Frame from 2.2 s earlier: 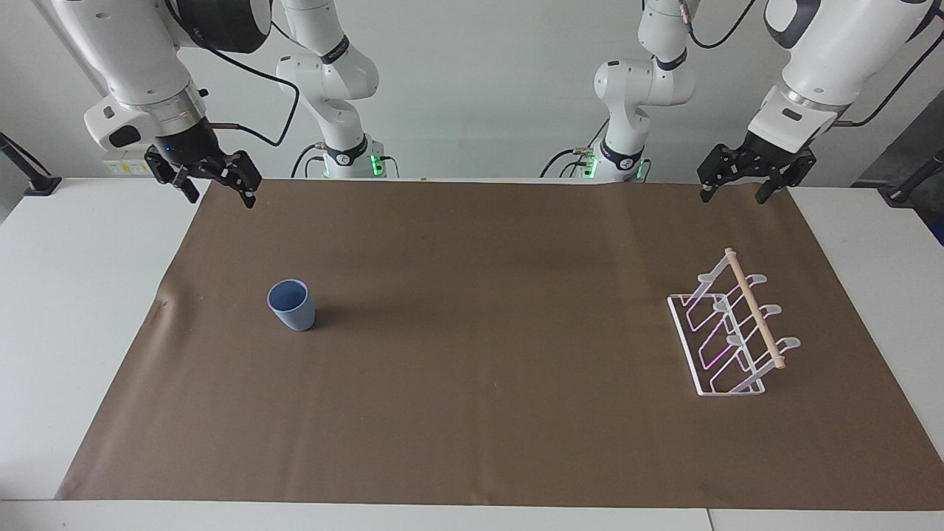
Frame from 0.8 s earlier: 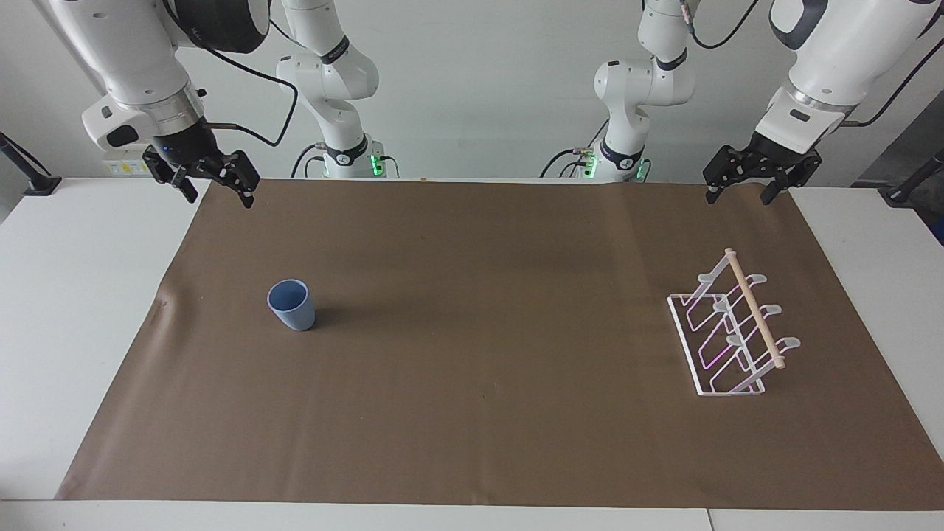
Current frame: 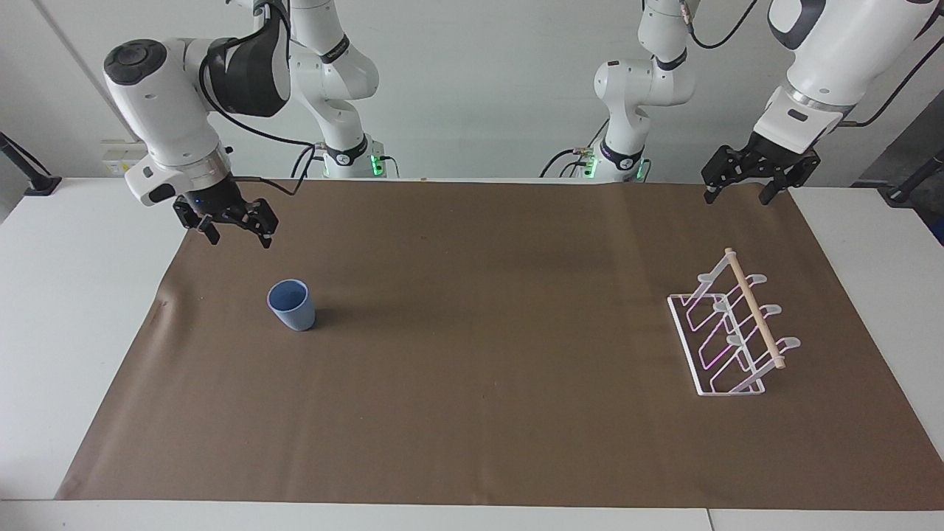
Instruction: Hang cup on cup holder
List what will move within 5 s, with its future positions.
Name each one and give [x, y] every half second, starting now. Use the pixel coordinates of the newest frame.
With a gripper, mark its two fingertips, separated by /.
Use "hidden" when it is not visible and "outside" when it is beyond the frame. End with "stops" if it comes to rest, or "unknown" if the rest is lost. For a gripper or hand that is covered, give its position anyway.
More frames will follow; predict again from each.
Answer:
blue cup: [292, 304] [292, 304] [292, 304] [292, 304] [293, 305] [299, 304] [321, 293] [377, 273] [421, 255] [450, 239] [488, 216]
robot's left gripper: [711, 200]/[762, 200] [711, 200]/[762, 200] [714, 200]/[765, 200] [714, 200]/[765, 200] [714, 200]/[765, 200] [713, 200]/[764, 200] [710, 201]/[761, 201] [709, 201]/[760, 201] [701, 203]/[748, 201] [653, 207]/[681, 195] [612, 208]/[619, 186]
robot's right gripper: [219, 242]/[266, 246] [236, 283]/[280, 284] [246, 302]/[288, 304] [250, 303]/[289, 304] [272, 307]/[281, 307] [276, 302]/[278, 301] [314, 288]/[316, 288] [358, 278]/[359, 277] [406, 259]/[407, 259] [470, 228]/[470, 227] [482, 216]/[482, 216]

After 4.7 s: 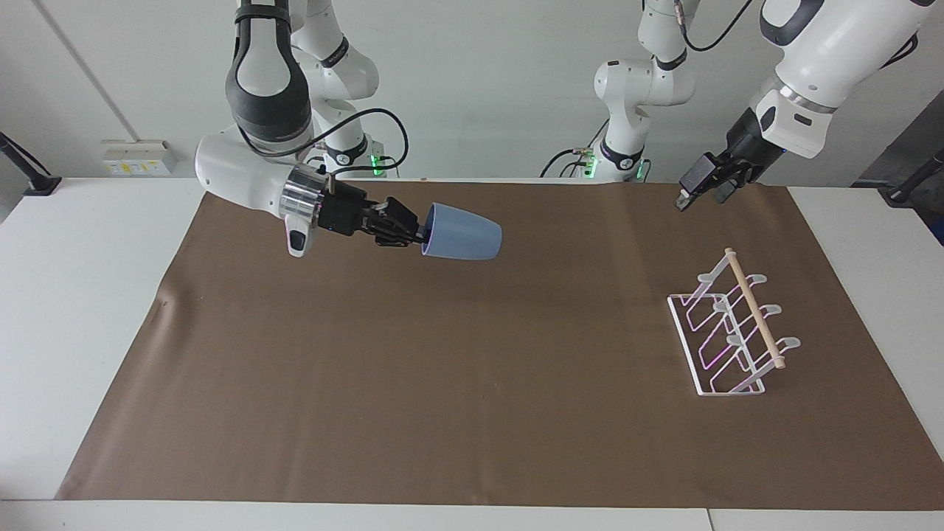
blue cup: [460, 233] [504, 207] stops
robot's left gripper: [633, 207]/[655, 192] [605, 210]/[602, 183] [579, 219]/[565, 180] [569, 231]/[552, 189] [539, 220]/[525, 178] [524, 220]/[511, 179] [522, 225]/[509, 184] [519, 229]/[506, 190] [519, 229]/[508, 196] stops
robot's right gripper: [475, 225]/[475, 224] [487, 214]/[487, 213] stops

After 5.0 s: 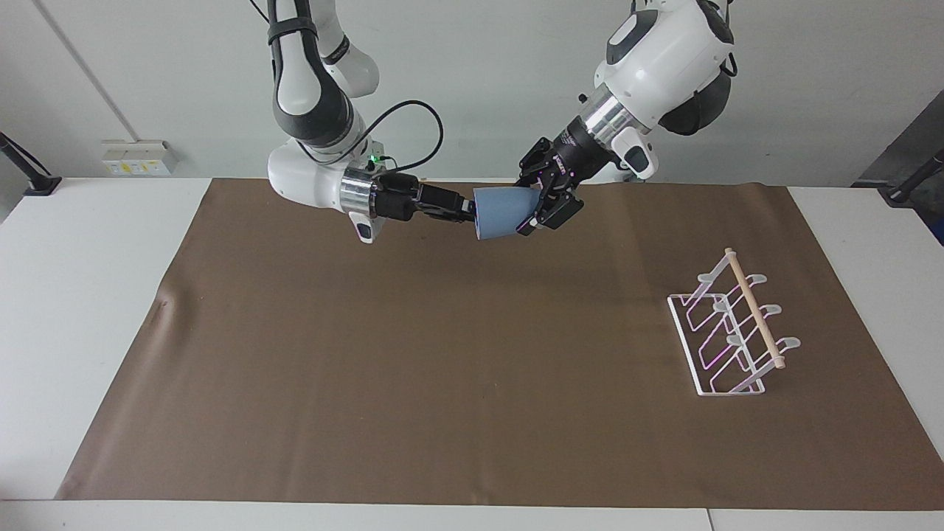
blue cup: [509, 211] [512, 212] [570, 249] [636, 271] [697, 284] [746, 320] [759, 341] [741, 343] [736, 342] [724, 350] [719, 352]
robot's left gripper: [521, 231]/[510, 200] [536, 240]/[525, 211] [582, 263]/[575, 237] [652, 288]/[651, 264] [703, 299]/[718, 281] [744, 332]/[774, 317] [755, 353]/[787, 339] [735, 353]/[767, 340] [734, 350]/[770, 335] [738, 344]/[778, 326] [728, 332]/[771, 313]
robot's right gripper: [489, 218]/[488, 211] [479, 224]/[480, 217] [433, 247]/[445, 237] [374, 270]/[408, 260] [304, 279]/[349, 273] [277, 251]/[326, 247] [237, 215]/[288, 214] [199, 191]/[251, 195] stops

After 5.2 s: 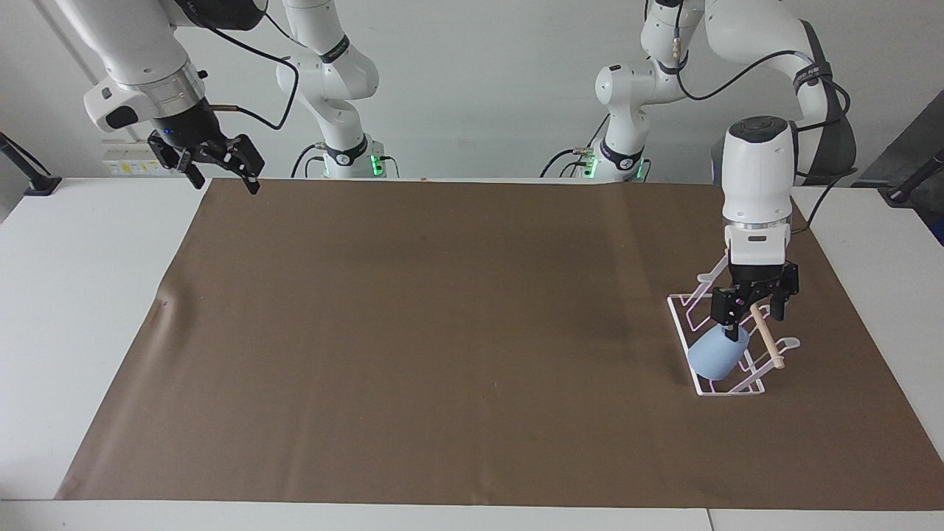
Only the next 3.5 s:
robot's left gripper: [723, 316]/[770, 300] [732, 259]/[786, 252] [728, 228]/[784, 227] [760, 196]/[815, 196] [749, 186]/[803, 187] [746, 181]/[799, 183] stops

